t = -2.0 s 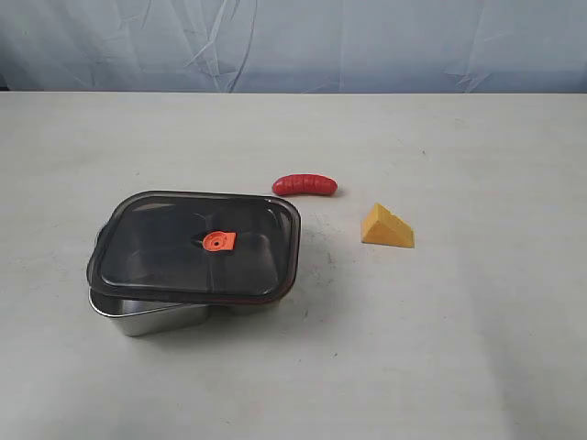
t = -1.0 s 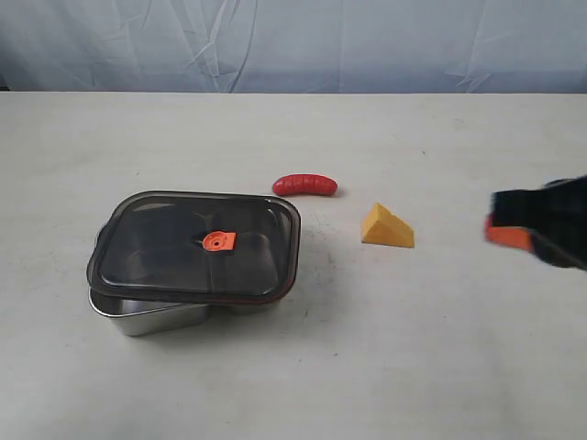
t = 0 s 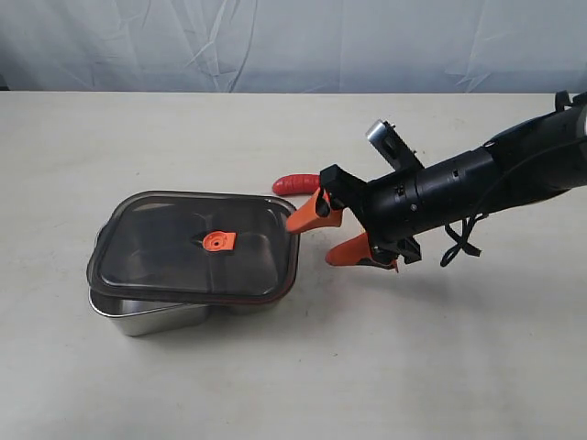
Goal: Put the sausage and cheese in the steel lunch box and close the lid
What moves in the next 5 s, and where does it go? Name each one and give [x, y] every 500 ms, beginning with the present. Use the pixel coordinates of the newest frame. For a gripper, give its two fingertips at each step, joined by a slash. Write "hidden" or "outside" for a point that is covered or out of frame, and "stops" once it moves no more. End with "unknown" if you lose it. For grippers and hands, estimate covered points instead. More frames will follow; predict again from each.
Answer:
transparent lid with orange valve: [196, 247] [196, 247] [192, 247] [190, 239] [189, 197] [283, 152] [460, 183] [518, 284] [527, 271] [532, 308] [533, 319]
robot's right gripper: [289, 227]/[328, 258] [275, 228]/[316, 258] [281, 245]/[289, 251] [275, 227]/[280, 231] [272, 180]/[277, 183] [331, 111]/[337, 110] outside [494, 300]/[495, 299] [409, 311]/[468, 283] [415, 360]/[483, 341] [406, 295]/[457, 262]

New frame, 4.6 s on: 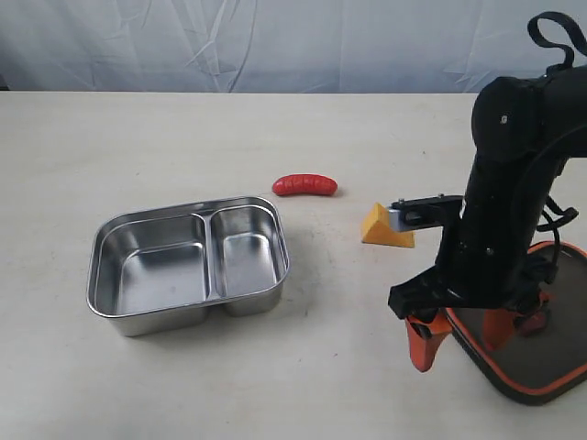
yellow cheese wedge: [386, 228] [389, 229] [391, 231] [393, 232] [389, 256] [288, 226] [269, 219] [250, 212] [246, 236] [242, 256] [245, 258]
robot's right gripper: [419, 368]/[487, 349] [400, 272]/[445, 233] [376, 239]/[409, 197] [370, 246]/[394, 214] [362, 259]/[382, 243] [256, 223]/[279, 201] [189, 203]/[216, 185] [218, 206]/[247, 190] [228, 240]/[255, 224] [231, 220]/[275, 192] [327, 186]/[354, 155]

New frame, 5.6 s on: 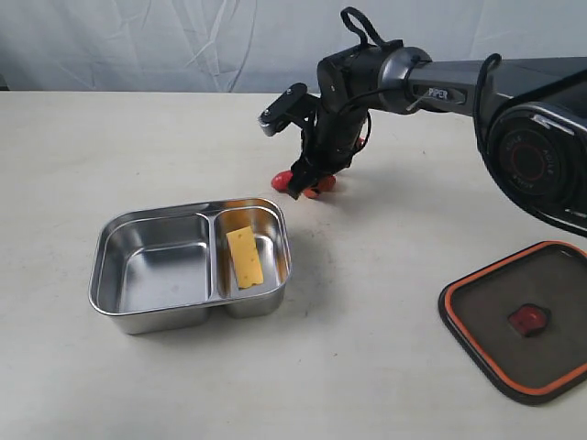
transparent lid with orange valve: [533, 319] [533, 319] [533, 319] [533, 319] [533, 319] [533, 319] [533, 319] [533, 319] [529, 310] [524, 297] [525, 291]
red sausage: [304, 181] [273, 116] [171, 214] [159, 266] [175, 275] stops
robot's right gripper: [308, 194]/[331, 168] [282, 147]/[301, 134] [156, 249]/[179, 229] [178, 273]/[201, 255] [151, 281]/[194, 254] [224, 173]/[271, 142] [444, 270]/[490, 249] [429, 308]/[473, 298] [439, 310]/[444, 310] [440, 311]/[443, 311] [418, 321]/[459, 314]

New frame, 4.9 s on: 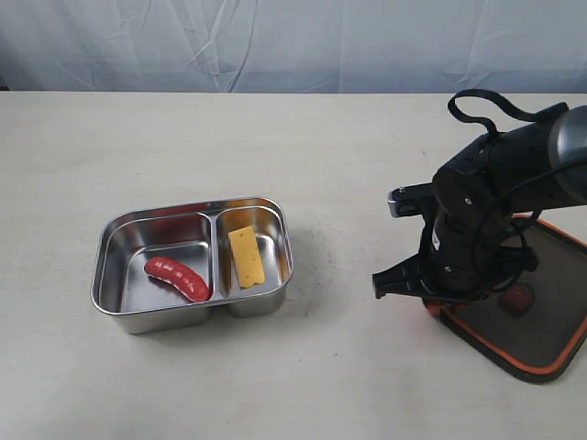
transparent lid with orange valve: [523, 297] [534, 265] [546, 233] [563, 212] [534, 212] [476, 214] [399, 212] [310, 210] [147, 193] [94, 190] [92, 161]
robot's left gripper: outside outside outside outside outside outside [48, 303]/[47, 302] [26, 276]/[36, 311] [23, 268]/[65, 308] [7, 247]/[21, 257] outside
robot's right gripper: [430, 316]/[450, 312] [427, 319]/[441, 317] [427, 254]/[443, 252] [462, 228]/[479, 226] [452, 219]/[469, 218] [384, 210]/[399, 212] [349, 178]/[364, 181] [227, 197]/[244, 199] outside/[22, 188] outside outside

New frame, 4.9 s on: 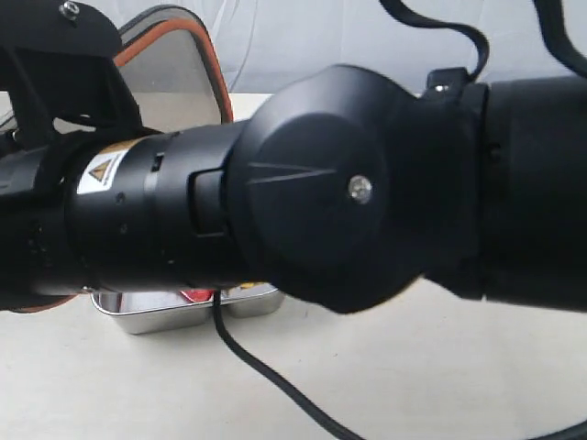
transparent lid with orange valve: [103, 160] [49, 163] [46, 209] [50, 208] [54, 211] [60, 223] [84, 229] [152, 207] [215, 158] [212, 169] [183, 112]
robot's left gripper: outside/[9, 248] outside outside outside outside outside outside outside outside outside outside
robot's right gripper: outside [68, 215]/[138, 207] [210, 126]/[240, 161] [200, 153]/[226, 189] [147, 153]/[173, 193] [160, 171]/[176, 193] [153, 174]/[171, 193] [187, 143]/[199, 153] [275, 111]/[285, 123] [258, 135]/[270, 146] [226, 48]/[241, 60]

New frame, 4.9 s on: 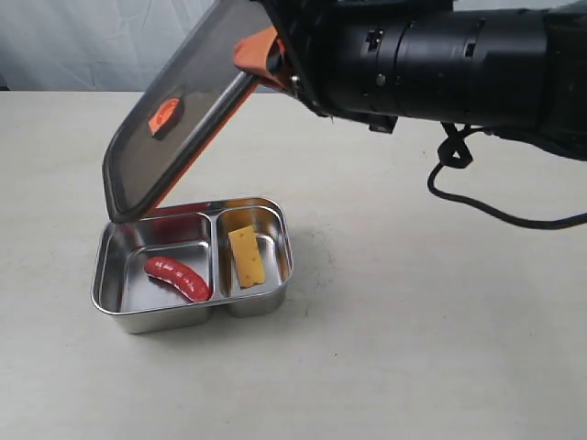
transparent lid with orange valve: [187, 110] [169, 121] [150, 132] [152, 100] [176, 152] [192, 197] [186, 223] [174, 232] [177, 237] [180, 244] [181, 245]
robot's right gripper: [238, 56]/[252, 69] [202, 55]/[218, 67] [167, 90]/[187, 99] [205, 53]/[217, 68] [242, 148]/[249, 159] [249, 208]/[255, 217] [236, 218]/[241, 228] [230, 229]/[236, 238] [239, 241]/[246, 250] [250, 259]/[258, 271] [251, 263]/[260, 276]

